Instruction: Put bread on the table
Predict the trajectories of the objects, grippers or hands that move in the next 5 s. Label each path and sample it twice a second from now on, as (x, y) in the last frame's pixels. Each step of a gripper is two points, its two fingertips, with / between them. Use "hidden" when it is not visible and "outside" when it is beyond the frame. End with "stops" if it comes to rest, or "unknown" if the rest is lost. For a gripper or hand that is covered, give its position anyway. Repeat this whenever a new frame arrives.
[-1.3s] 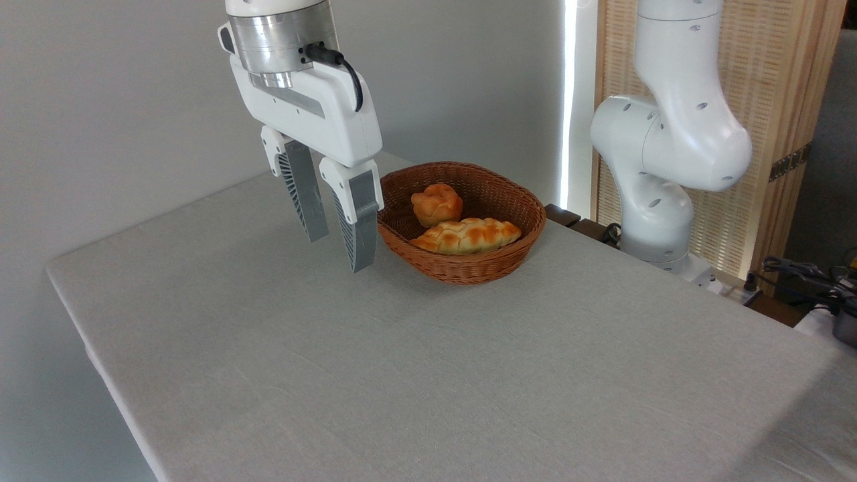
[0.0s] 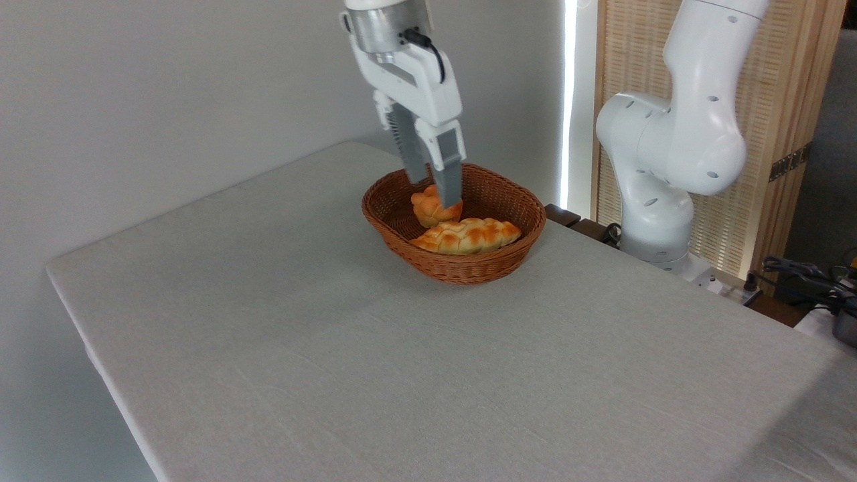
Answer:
long braided bread loaf: (466, 237) (466, 237) (467, 238) (467, 238) (468, 237) (467, 226) (443, 204) (392, 219) (341, 277) (289, 335) (304, 357)
robot gripper: (450, 206)/(418, 182) (486, 226)/(467, 204) (480, 243)/(462, 218) (475, 250)/(459, 226) (473, 247)/(461, 230) (471, 233)/(461, 220) (452, 209)/(441, 197) (405, 224)/(392, 211) (357, 281)/(342, 267) (308, 337)/(292, 323) (319, 353)/(288, 325)

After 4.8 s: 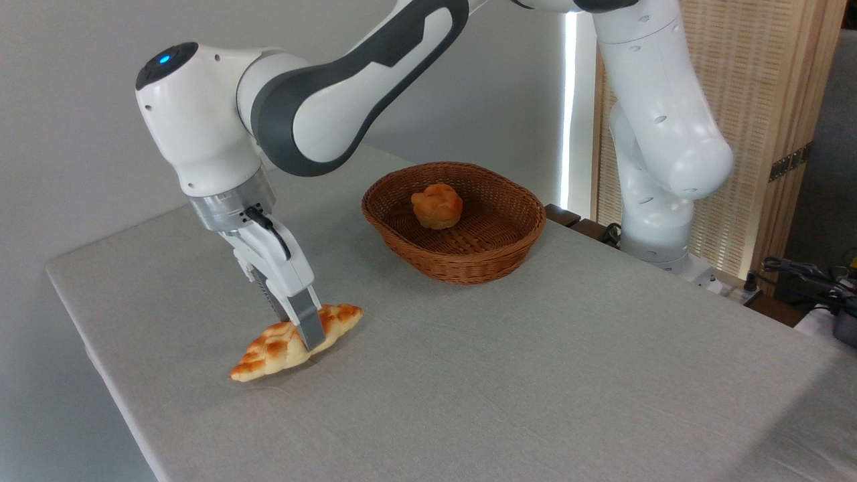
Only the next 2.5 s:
long braided bread loaf: (296, 341) (304, 357) stops
robot gripper: (315, 347)/(297, 332) (307, 324)/(272, 293) (324, 294)/(280, 262) (364, 277)/(312, 245) stops

